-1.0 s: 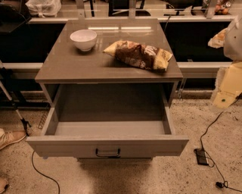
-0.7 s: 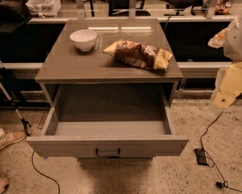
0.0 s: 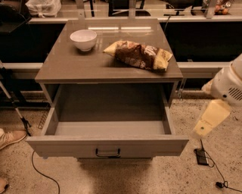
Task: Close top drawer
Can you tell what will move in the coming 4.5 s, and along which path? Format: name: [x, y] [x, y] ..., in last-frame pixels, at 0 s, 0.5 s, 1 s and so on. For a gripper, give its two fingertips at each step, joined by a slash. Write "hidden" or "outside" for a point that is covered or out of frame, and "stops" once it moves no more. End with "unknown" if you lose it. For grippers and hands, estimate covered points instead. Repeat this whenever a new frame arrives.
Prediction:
grey drawer with black handle: [109, 120] [109, 120] [109, 120] [109, 120] [109, 112] [109, 105] [109, 104] [110, 101] [110, 95] [110, 90]
robot gripper: [194, 137]/[203, 89] [182, 145]/[195, 115] [177, 147]/[191, 129] [175, 156]/[185, 142] [170, 156]/[177, 145] [165, 153]/[171, 143] [157, 143]/[164, 134] [148, 130]/[155, 123] [144, 121]/[152, 114] [142, 117]/[150, 111]

